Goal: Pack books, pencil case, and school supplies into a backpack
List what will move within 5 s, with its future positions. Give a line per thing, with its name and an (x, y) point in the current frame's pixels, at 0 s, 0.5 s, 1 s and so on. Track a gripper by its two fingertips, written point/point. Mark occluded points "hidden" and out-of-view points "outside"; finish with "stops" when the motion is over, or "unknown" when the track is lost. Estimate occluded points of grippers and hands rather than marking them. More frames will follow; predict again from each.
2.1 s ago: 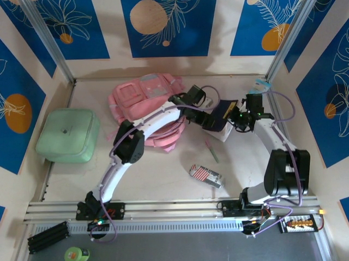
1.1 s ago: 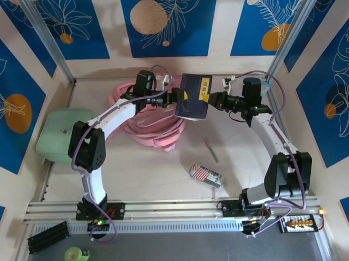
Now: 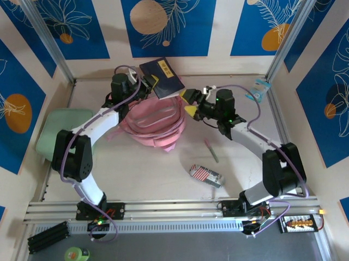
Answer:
dark blue notebook: (162, 78) (159, 79) (162, 82) (183, 91) (206, 93) (207, 96) (203, 104) (197, 113) (185, 115) (174, 113) (169, 112)
left gripper: (159, 80)/(155, 85) (156, 81)/(152, 86) (155, 84)/(151, 90) (157, 100)/(151, 107) (173, 122)/(168, 123) (164, 124)/(162, 122) (163, 118)/(161, 117) (163, 110)/(161, 109) (161, 105)/(159, 105) stops
right gripper: (179, 94)/(185, 108) (167, 87)/(170, 101) (169, 89)/(172, 96) (188, 96)/(190, 99) (208, 100)/(209, 103) (209, 102)/(211, 105) (205, 111)/(207, 113) (200, 121)/(201, 123) (188, 122)/(189, 125) (168, 116)/(170, 119) (161, 114)/(163, 116)

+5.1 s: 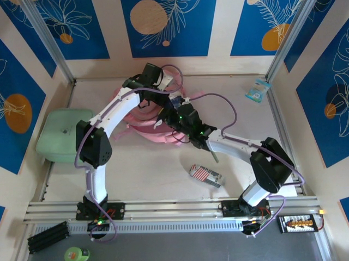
dark blue notebook: (167, 111) (177, 115) (182, 125) (172, 116) (164, 115) (159, 113) hidden hidden hidden hidden hidden
pink backpack: (154, 106) (156, 106) (159, 110) (159, 110) (159, 110) (159, 110) (159, 111) (159, 111) (158, 111) (159, 103) (161, 100)
left gripper: (163, 104)/(161, 103) (161, 101)/(159, 101) (159, 98)/(156, 97) (159, 98)/(156, 97) (159, 98)/(157, 97) (160, 99)/(157, 98) (170, 98)/(164, 102) (141, 108)/(133, 115) (134, 117)/(129, 128) (136, 117)/(133, 122) (139, 114)/(138, 117)
right gripper: (160, 113)/(161, 116) (172, 119)/(174, 121) (183, 126)/(185, 129) (173, 116)/(175, 119) (167, 115)/(169, 119) (166, 114)/(170, 120) (171, 121)/(177, 128) (165, 123)/(170, 128) (167, 121)/(172, 124) (173, 108)/(177, 112) (157, 112)/(162, 116)

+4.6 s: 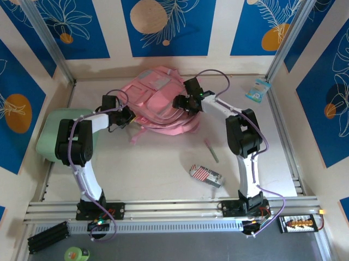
pink backpack: (159, 101) (161, 100) (165, 99) (168, 98) (168, 98) (169, 98) stops
left gripper: (136, 117)/(134, 120) (140, 113)/(139, 116) (142, 113)/(141, 116) (145, 113)/(143, 116) (145, 113)/(143, 116) (146, 113)/(145, 115) (147, 113)/(146, 115) stops
right gripper: (174, 105)/(178, 109) (153, 114)/(158, 117) (148, 114)/(150, 119) (142, 115)/(142, 121) (143, 117)/(144, 121) (145, 117)/(146, 120) (146, 117)/(146, 120) (146, 117)/(147, 120) (146, 118)/(147, 120) (155, 122)/(156, 124) (164, 124)/(166, 125)

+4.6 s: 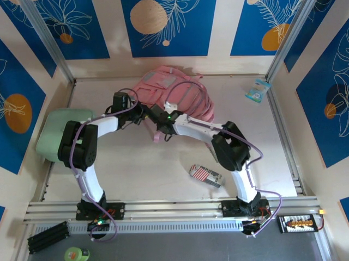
pink backpack: (172, 99) (171, 99) (170, 99) (168, 99) (160, 102) (157, 103) stops
left gripper: (151, 112)/(149, 115) (150, 111)/(148, 114) (149, 111)/(147, 113) (146, 110)/(144, 113) (138, 107)/(132, 113) (140, 113)/(133, 123) (143, 120)/(137, 130) (144, 125)/(141, 130) (146, 126)/(144, 129) stops
right gripper: (156, 123)/(158, 125) (166, 124)/(168, 125) (176, 125)/(177, 126) (180, 126)/(181, 128) (156, 129)/(157, 131) (150, 131)/(151, 132) (149, 132)/(150, 133) (151, 132)/(152, 134) (163, 131)/(164, 132) (177, 127)/(178, 128) (178, 127)/(179, 128)

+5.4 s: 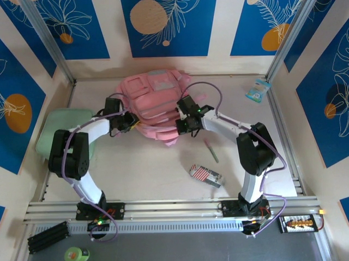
pink backpack: (154, 105) (152, 109) (151, 111) (151, 110) (151, 108) (151, 108) (150, 108) (150, 108) (150, 108) (149, 107) (147, 111)
left gripper: (139, 122)/(137, 124) (130, 125)/(124, 134) (129, 130)/(124, 135) (131, 133)/(129, 135) (131, 133)/(129, 135) (130, 133)/(129, 135) (137, 131)/(135, 132) (146, 129)/(143, 129) (152, 125)/(149, 124) (148, 119)/(145, 119) (142, 121)/(139, 121)
right gripper: (177, 129)/(178, 131) (148, 138)/(149, 139) (149, 139)/(150, 141) (160, 136)/(161, 138) (177, 120)/(178, 122) (179, 114)/(181, 117) (180, 109)/(182, 113) (180, 105)/(183, 109) (181, 102)/(183, 106) (177, 100)/(180, 104) (169, 97)/(172, 102)

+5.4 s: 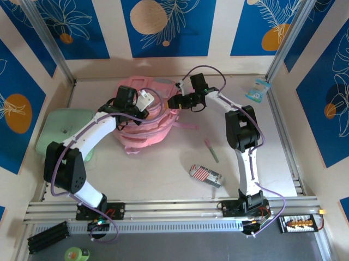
left gripper: (141, 121)/(139, 121) (141, 121)/(139, 121) (140, 121)/(138, 121) (140, 121)/(138, 120) (141, 121)/(138, 120) (143, 120)/(141, 120) (146, 119)/(144, 120) (150, 118)/(147, 119) (152, 123)/(147, 125) (153, 130)/(147, 133) (154, 131)/(148, 134)
right gripper: (166, 104)/(168, 108) (170, 108)/(172, 112) (174, 113)/(176, 116) (172, 113)/(174, 116) (169, 113)/(173, 117) (167, 111)/(172, 116) (166, 108)/(172, 115) (164, 105)/(173, 113) (162, 107)/(168, 112) (161, 108)/(162, 111) (159, 110)/(160, 112)

